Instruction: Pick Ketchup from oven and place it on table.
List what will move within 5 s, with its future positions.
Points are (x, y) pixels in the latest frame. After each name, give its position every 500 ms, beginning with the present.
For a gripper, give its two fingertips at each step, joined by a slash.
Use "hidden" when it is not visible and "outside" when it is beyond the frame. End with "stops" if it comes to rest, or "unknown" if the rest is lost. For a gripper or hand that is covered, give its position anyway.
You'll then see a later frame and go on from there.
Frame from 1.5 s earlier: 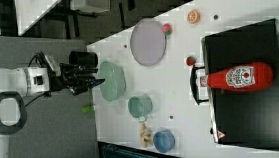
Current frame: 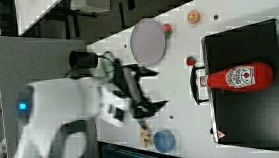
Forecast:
red ketchup bottle: (241, 77) (241, 77) (242, 79) (244, 82) (226, 78) (204, 71) (182, 67) (164, 69) (145, 72) (135, 77) (152, 80)
black robot gripper: (158, 73)/(168, 102) (201, 65)/(210, 98) (220, 65)/(226, 93) (229, 71)/(232, 94) (216, 68)/(218, 90) (197, 62)/(198, 84) (178, 59)/(180, 80) (159, 63)/(165, 81) (141, 67)/(150, 81) (130, 73)/(142, 85) (144, 75)/(154, 88)

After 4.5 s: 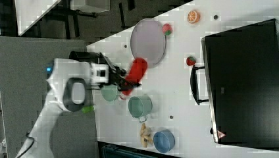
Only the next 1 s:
red ketchup bottle: (134, 77) (152, 80) (169, 82)
black robot gripper: (129, 73)/(141, 85) (143, 75)/(153, 88) (157, 77)/(165, 91)

